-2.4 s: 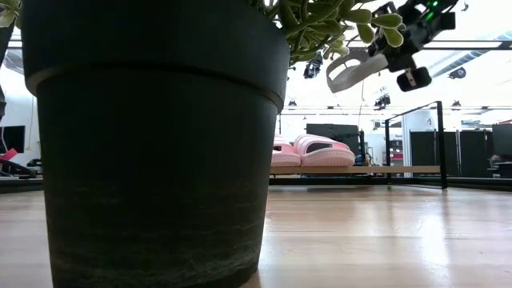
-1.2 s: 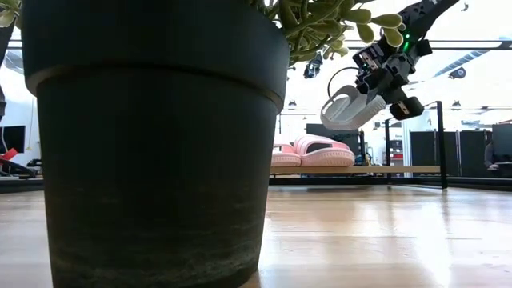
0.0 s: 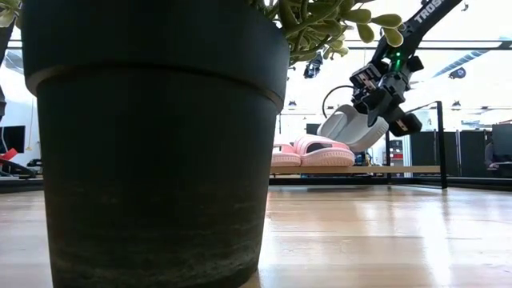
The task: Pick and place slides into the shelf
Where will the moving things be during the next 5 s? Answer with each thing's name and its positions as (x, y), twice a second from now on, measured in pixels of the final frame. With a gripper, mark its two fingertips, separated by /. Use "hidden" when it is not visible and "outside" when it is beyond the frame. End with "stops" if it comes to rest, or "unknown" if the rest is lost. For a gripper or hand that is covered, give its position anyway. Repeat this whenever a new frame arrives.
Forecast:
gray slide sandal: (353, 129) (351, 132) (348, 139) (347, 140) (348, 142) (350, 145) (352, 149) (353, 150) (355, 151) stops
robot's right gripper: (371, 125)/(373, 127) (368, 128)/(369, 131) (366, 135)/(367, 137) (364, 137)/(366, 139) (361, 135)/(368, 143) (362, 138)/(370, 146) (367, 142)/(379, 154) (369, 136)/(381, 146) (364, 129)/(368, 132) (372, 134)/(372, 134) (375, 139)/(375, 139)

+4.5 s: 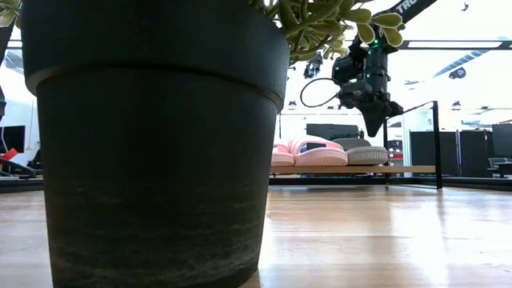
robot's left gripper: outside outside outside outside outside outside outside (266, 15)/outside (207, 67)/(218, 48) (181, 95)/(194, 78) (155, 134)/(171, 120)
robot's right gripper: (372, 134)/(372, 134) (375, 139)/(375, 139) (387, 139)/(387, 139) (377, 150)/(377, 150) (362, 151)/(362, 151) (370, 149)/(370, 149) (354, 114)/(354, 114) (319, 50)/(319, 50) (315, 10)/(315, 10) outside outside

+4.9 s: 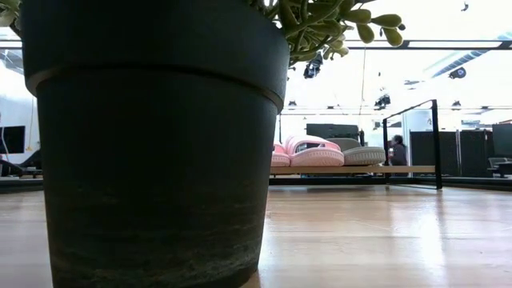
robot's left gripper: (157, 131)/(174, 117) (153, 146)/(171, 132) (177, 156)/(192, 142) (190, 143)/(191, 142) (193, 100)/(193, 100) (197, 11)/(197, 11) outside outside outside outside outside

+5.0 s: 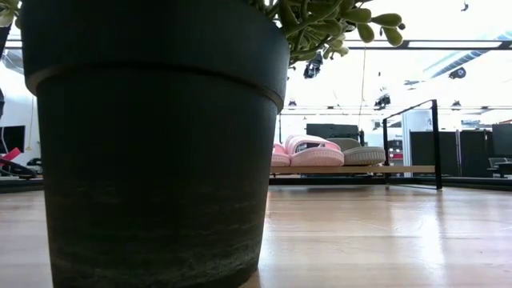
robot's right gripper: outside outside outside outside outside outside outside outside outside outside (377, 1)/(377, 5)

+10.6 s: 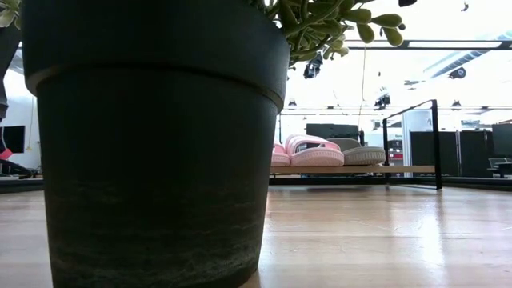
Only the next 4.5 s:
gray slide sandal: hidden hidden hidden hidden (370, 42) (380, 62) (393, 93) (390, 110) (390, 132) (390, 145)
robot's right gripper: outside outside outside outside (379, 10)/(380, 15) (390, 54)/(390, 59) (399, 92)/(399, 97) (396, 112)/(396, 116) (397, 131)/(398, 135) (397, 146)/(398, 150)

